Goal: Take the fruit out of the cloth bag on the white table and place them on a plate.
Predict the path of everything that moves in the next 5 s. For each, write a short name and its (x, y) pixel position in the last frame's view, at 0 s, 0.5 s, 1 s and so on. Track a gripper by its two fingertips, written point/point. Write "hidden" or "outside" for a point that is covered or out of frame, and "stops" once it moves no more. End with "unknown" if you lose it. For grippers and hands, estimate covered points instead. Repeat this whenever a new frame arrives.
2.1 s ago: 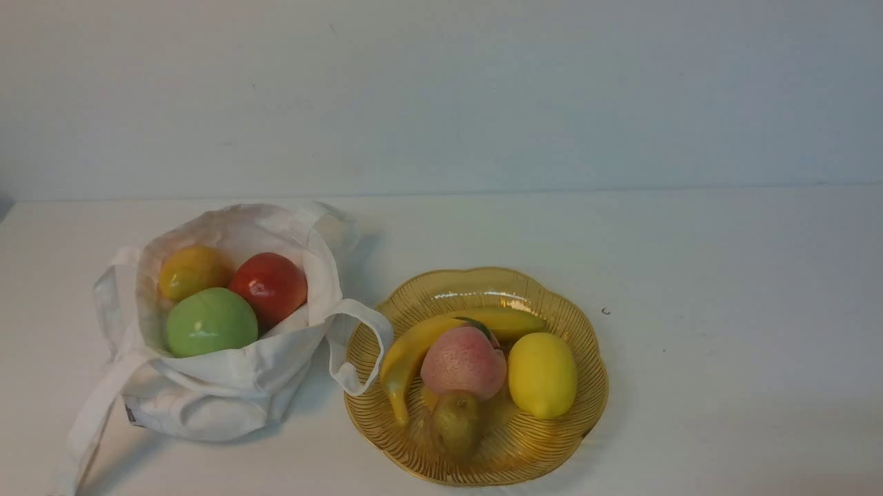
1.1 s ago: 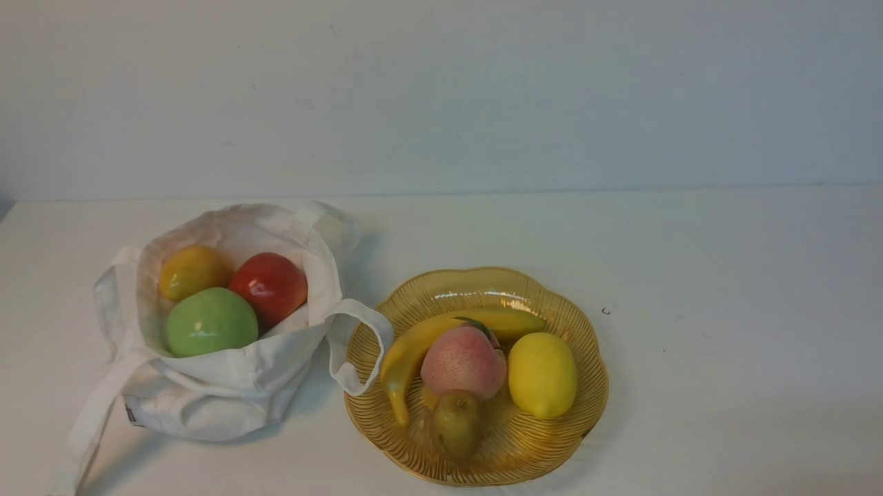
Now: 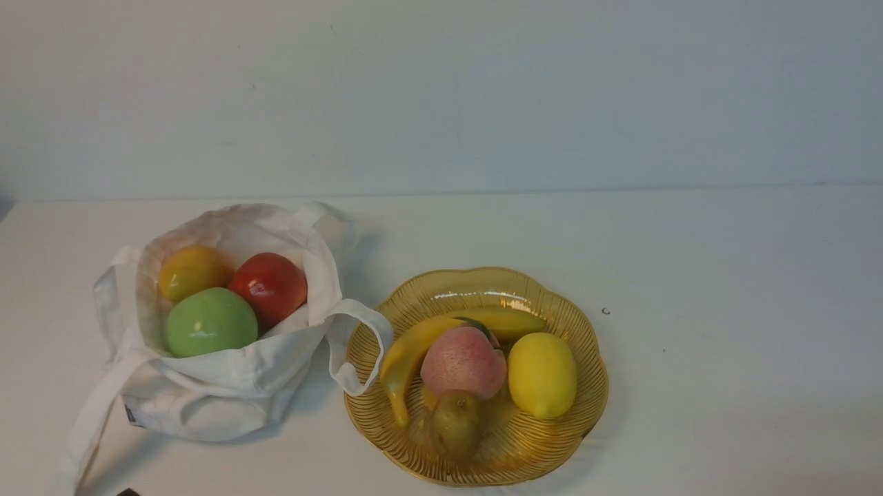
green apple: (211, 328) (211, 328) (211, 328) (211, 328) (212, 328) (219, 329) (213, 335) (180, 326) (234, 267) (419, 318) (519, 395)
white cloth bag: (229, 324) (229, 324) (229, 324) (229, 324) (230, 324) (233, 323) (227, 327) (207, 338) stops
red round fruit: (268, 289) (268, 289) (268, 289) (268, 289) (269, 287) (275, 282) (273, 284) (257, 297) (251, 303) stops
yellow-orange mango: (196, 277) (196, 277) (196, 277) (196, 277) (196, 277) hidden hidden (184, 277) (179, 287) stops
robot's left gripper: outside (26, 322)/(26, 322) (141, 331)/(141, 331) (174, 288)/(210, 287) (181, 314)/(252, 321) (185, 303)/(253, 313) (193, 317)/(252, 327) (147, 307)/(207, 327) (158, 226)/(229, 230) (392, 322)/(449, 330) (493, 367)/(553, 387)

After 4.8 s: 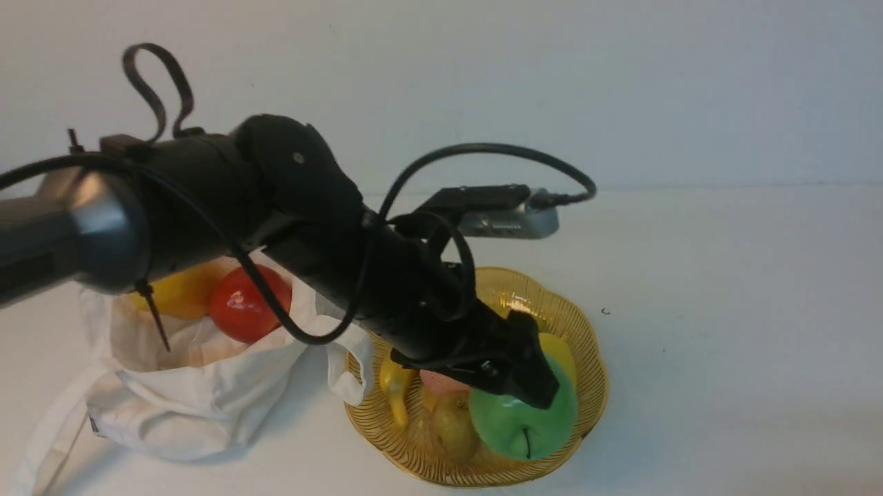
green apple: (523, 408) (514, 377) (500, 417) (498, 426) stops
yellow lemon: (542, 375) (542, 375) (547, 365) (546, 355) stops
brown kiwi: (457, 424) (457, 424) (417, 421) (407, 420) stops
robot's left gripper: (485, 376)/(545, 394) (481, 343)/(539, 371) (476, 339)/(538, 371) (469, 254)/(499, 267) (234, 295)/(234, 295) (176, 411)/(176, 411) (194, 468)/(194, 468) (84, 491)/(84, 491) outside outside outside

